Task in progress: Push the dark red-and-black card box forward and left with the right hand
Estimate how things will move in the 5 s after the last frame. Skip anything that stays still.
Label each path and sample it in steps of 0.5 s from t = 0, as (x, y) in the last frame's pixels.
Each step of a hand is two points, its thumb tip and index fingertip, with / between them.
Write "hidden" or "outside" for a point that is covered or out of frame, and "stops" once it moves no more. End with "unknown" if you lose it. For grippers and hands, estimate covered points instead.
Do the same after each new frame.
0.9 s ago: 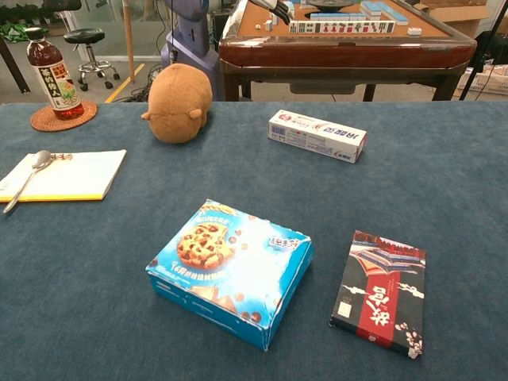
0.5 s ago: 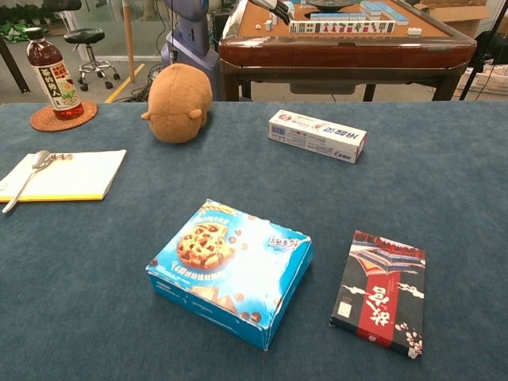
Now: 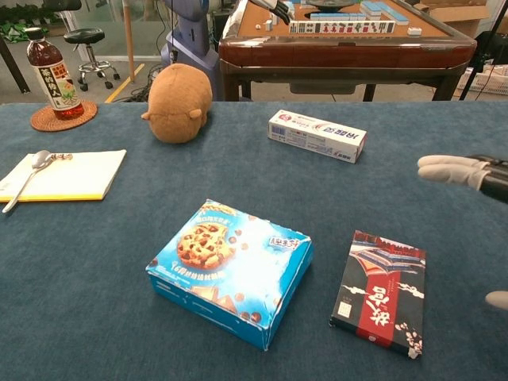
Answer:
dark red-and-black card box: (383, 291) (383, 291) (383, 291) (383, 291) (383, 289) (387, 267) (390, 247) (391, 226) stops
right robot hand: (487, 298)/(420, 172) (430, 331)/(359, 213) (388, 351)/(317, 240) (371, 351)/(306, 243) (369, 340)/(310, 231) (373, 315)/(321, 212) (379, 291)/(334, 194) (384, 261)/(349, 168) (395, 254)/(356, 161) (438, 224)/(394, 137) (433, 225)/(394, 145)

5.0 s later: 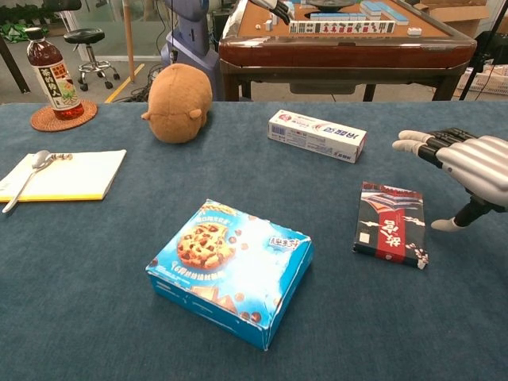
dark red-and-black card box: (391, 224) (383, 223) (364, 219) (343, 213) (325, 207) (309, 202) (299, 198) (294, 197) stops
right robot hand: (433, 225)/(394, 145) (421, 227)/(381, 150) (400, 226)/(361, 150) (379, 220)/(340, 144) (359, 214)/(321, 141) (342, 209)/(307, 136) (331, 205)/(299, 133) (334, 203)/(305, 129) (408, 201)/(371, 115) (501, 200)/(453, 102) outside

